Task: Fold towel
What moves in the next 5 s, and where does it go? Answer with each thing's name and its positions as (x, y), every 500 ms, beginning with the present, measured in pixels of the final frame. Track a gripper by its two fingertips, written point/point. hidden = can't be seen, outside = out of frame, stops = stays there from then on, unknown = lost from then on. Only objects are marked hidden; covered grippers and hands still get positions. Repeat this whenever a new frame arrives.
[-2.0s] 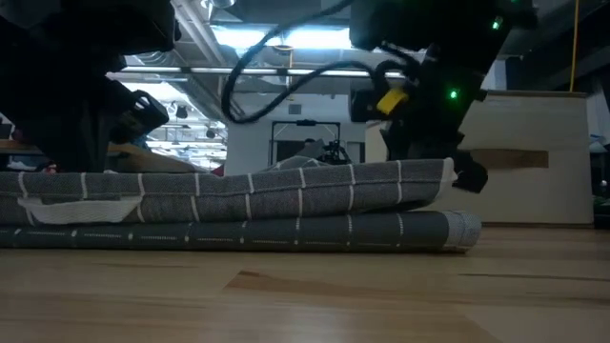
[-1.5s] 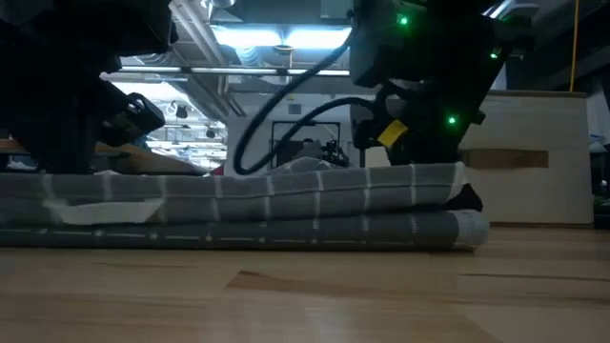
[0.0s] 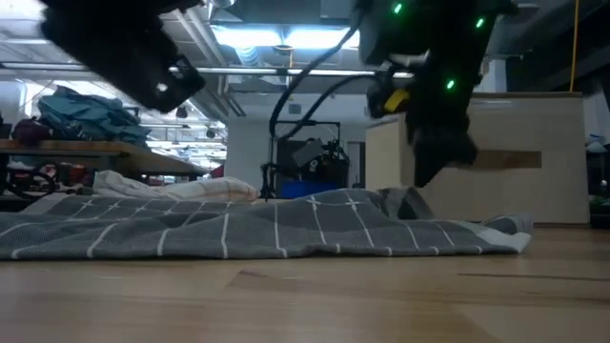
grey checked towel: (262, 226) (262, 226) (262, 226) (262, 226) (262, 226) (263, 226) (271, 227) (289, 231) (298, 232) (302, 236) (305, 243)
robot's left gripper: (146, 106)/(146, 106) (229, 114)/(228, 112) (240, 139)/(237, 134) (237, 142)/(234, 139) (237, 141)/(234, 139) (232, 145)/(229, 143) (227, 149)/(224, 147) (217, 155)/(213, 154) (205, 163)/(200, 162) (203, 164)/(197, 163) (234, 147)/(224, 143)
robot's right gripper: (416, 179)/(416, 177) (456, 166)/(457, 167) (429, 170)/(433, 172) (430, 181)/(435, 183) (481, 188)/(487, 191) (485, 232)/(516, 237) (522, 237)/(524, 237) outside outside outside outside

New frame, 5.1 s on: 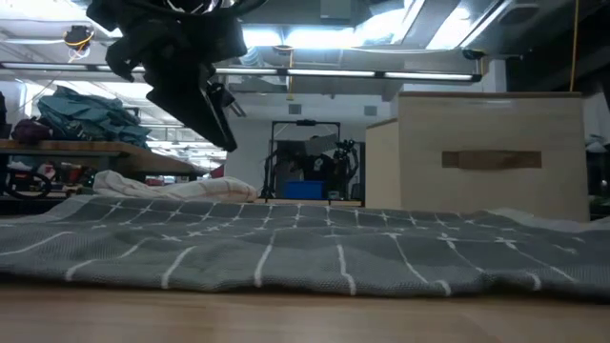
grey checked towel: (305, 245) (305, 247) (305, 241) (305, 261) (308, 267) stops
robot's left gripper: (232, 147)/(223, 144) (160, 169)/(141, 163) (31, 244)/(3, 243) outside outside outside outside (12, 226)/outside (14, 226)/(1, 224) (26, 226)/(14, 225) (26, 226)/(14, 225)
robot's right gripper: outside outside outside outside outside (538, 56)/(546, 60) (537, 110)/(542, 116) (558, 116)/(566, 125) (524, 159)/(533, 167) (503, 158)/(511, 166) (488, 148)/(495, 156)

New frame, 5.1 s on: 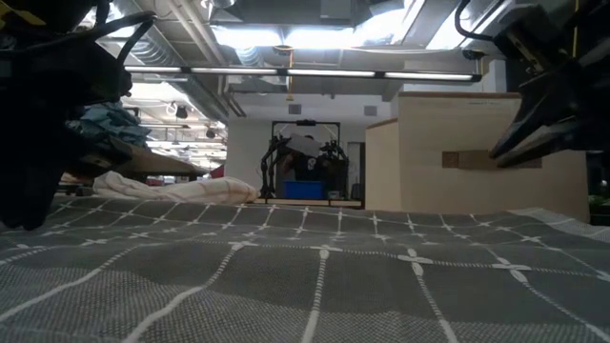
robot's left gripper: (26, 226)/(14, 225) (26, 226)/(14, 225) (26, 226)/(14, 225) (26, 226)/(14, 225) (19, 230)/(5, 229) (49, 228)/(38, 228) (63, 215)/(52, 215) (64, 214)/(53, 214) (105, 165)/(96, 162) (116, 147)/(108, 142) (116, 147)/(108, 142)
robot's right gripper: (488, 149)/(495, 157) (483, 149)/(489, 157) (466, 116)/(493, 164) (523, 120)/(564, 193) (508, 111)/(549, 185) (513, 105)/(556, 183) (521, 129)/(563, 198) (512, 127)/(553, 195) (510, 124)/(551, 193) (515, 163)/(560, 218) (512, 196)/(545, 235)

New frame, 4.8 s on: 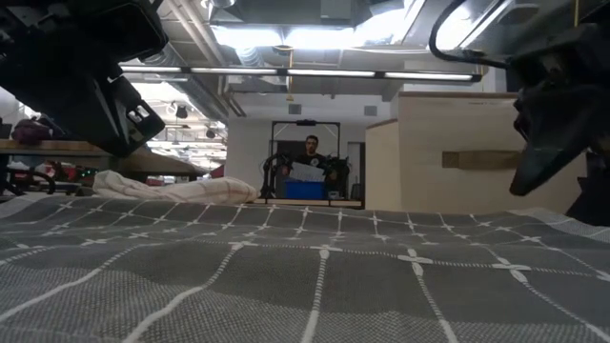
grey checked towel: (309, 267) (306, 266) (307, 253) (309, 239) (305, 236) (292, 232) (269, 234) (248, 236) (226, 235) (212, 238) (210, 239)
beige storage box with brown handle: (493, 157) (493, 157) (493, 157) (493, 157) (493, 157) (493, 157) (491, 158) (487, 158) (480, 158) (471, 158) (471, 158)
robot's left gripper: (116, 147)/(108, 142) (115, 149)/(107, 143) (115, 149)/(107, 144) (125, 131)/(120, 124) (190, 158)/(189, 156) (129, 247)/(129, 247) (100, 265)/(99, 265) (93, 266)/(93, 266) (78, 268)/(78, 268) (69, 270)/(69, 270) (41, 266)/(41, 266)
robot's right gripper: (510, 184)/(549, 231) (512, 194)/(525, 211) (461, 168)/(462, 169) (421, 170)/(422, 171) (418, 176)/(419, 176) (415, 167)/(415, 167) (407, 176)/(407, 177) (382, 189)/(383, 190) (362, 180)/(362, 181) (350, 198)/(358, 208) (347, 197)/(362, 212)

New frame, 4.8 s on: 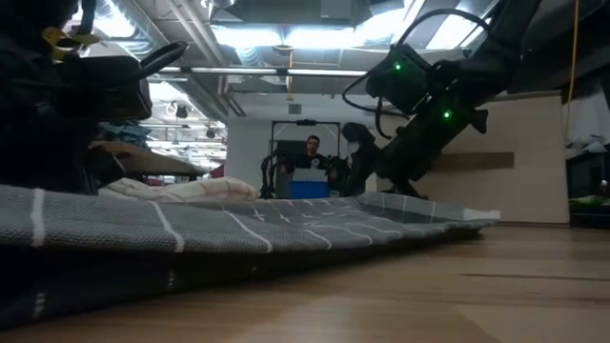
grey checked towel: (208, 238) (213, 241) (214, 243) (214, 246) (185, 249) (157, 244) (162, 242) (162, 242) (166, 220) (239, 232) (287, 251)
robot's left gripper: (68, 264)/(68, 264) outside outside (41, 246)/(41, 246) (21, 243)/(21, 242) (82, 201)/(82, 201) (145, 164)/(144, 164) (38, 230)/(38, 230) outside (219, 242)/(219, 242) (275, 176)/(275, 176)
robot's right gripper: (344, 193)/(356, 208) (346, 198)/(363, 212) (321, 145)/(333, 162) (402, 195)/(416, 212) (395, 212)/(411, 218) (343, 206)/(358, 214) (326, 157)/(337, 174) (342, 142)/(355, 163) (343, 141)/(356, 163) (359, 138)/(370, 167) (400, 118)/(399, 157)

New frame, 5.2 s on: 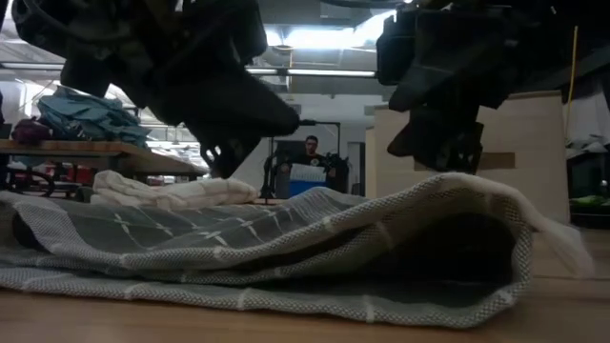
grey checked towel: (291, 252) (291, 252) (291, 252) (291, 252) (291, 252) (297, 254) (303, 256) (305, 229) (305, 181) (306, 141) (312, 130)
robot's left gripper: (292, 127)/(292, 126) (286, 112)/(285, 109) (304, 136)/(286, 112) (132, 153)/(63, 148) (104, 159)/(24, 169) (75, 232)/outside (84, 240)/outside (44, 237)/(27, 239) outside outside outside
robot's right gripper: (391, 100)/(391, 142) (446, 45)/(425, 104) outside/(543, 146) (544, 65)/(471, 83) (517, 110)/(442, 112) (507, 234)/(426, 209) (540, 285)/(445, 250) (532, 284)/(518, 280) outside outside outside

